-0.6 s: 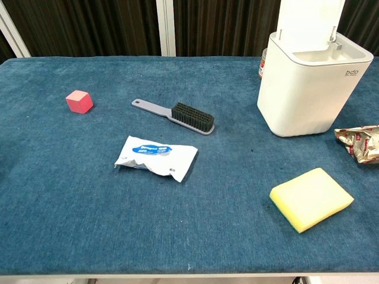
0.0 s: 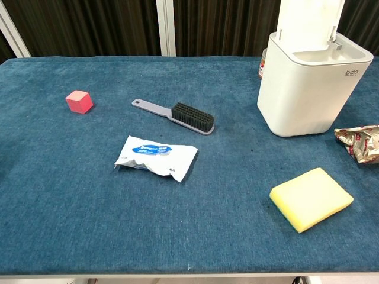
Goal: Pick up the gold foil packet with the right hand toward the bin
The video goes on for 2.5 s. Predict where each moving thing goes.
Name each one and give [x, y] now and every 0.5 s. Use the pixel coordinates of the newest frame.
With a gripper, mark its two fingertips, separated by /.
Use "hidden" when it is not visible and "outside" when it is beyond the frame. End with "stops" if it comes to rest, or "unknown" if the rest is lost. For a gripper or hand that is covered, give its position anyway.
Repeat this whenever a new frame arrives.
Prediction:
gold foil packet: [362, 143] [362, 143] hidden hidden [349, 13] [319, 22]
right gripper: outside [365, 114]/[378, 148] outside outside outside [314, 3]/[320, 9]

